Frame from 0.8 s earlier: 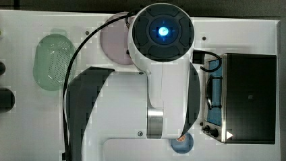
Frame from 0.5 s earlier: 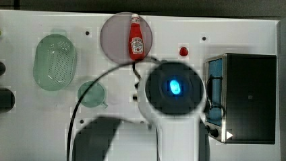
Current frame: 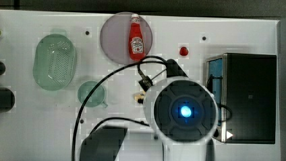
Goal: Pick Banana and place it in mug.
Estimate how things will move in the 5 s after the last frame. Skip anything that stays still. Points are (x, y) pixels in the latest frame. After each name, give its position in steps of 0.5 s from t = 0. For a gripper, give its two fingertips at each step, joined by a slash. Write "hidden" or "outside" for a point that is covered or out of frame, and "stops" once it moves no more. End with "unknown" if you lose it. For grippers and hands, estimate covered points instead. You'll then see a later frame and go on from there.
peeled yellow banana: (143, 97) (143, 97) (143, 97) (143, 97) hidden hidden (149, 90) hidden (92, 102) stops
gripper: (166, 114)/(148, 89) (157, 107)/(141, 93) (155, 103)/(138, 94) (154, 103)/(139, 96) (151, 102)/(144, 98) (156, 102)/(148, 98) (160, 94)/(150, 89) (130, 93)/(118, 90) (88, 107)/(78, 106) (88, 105)/(79, 101) (89, 108)/(78, 103)

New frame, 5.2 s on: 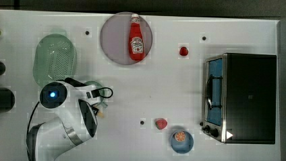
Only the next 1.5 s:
peeled yellow banana: (94, 105) hidden (91, 93) (91, 93)
gripper: (93, 110)/(78, 103) (99, 103)/(80, 93) (126, 94)/(108, 76) (180, 108)/(165, 79)

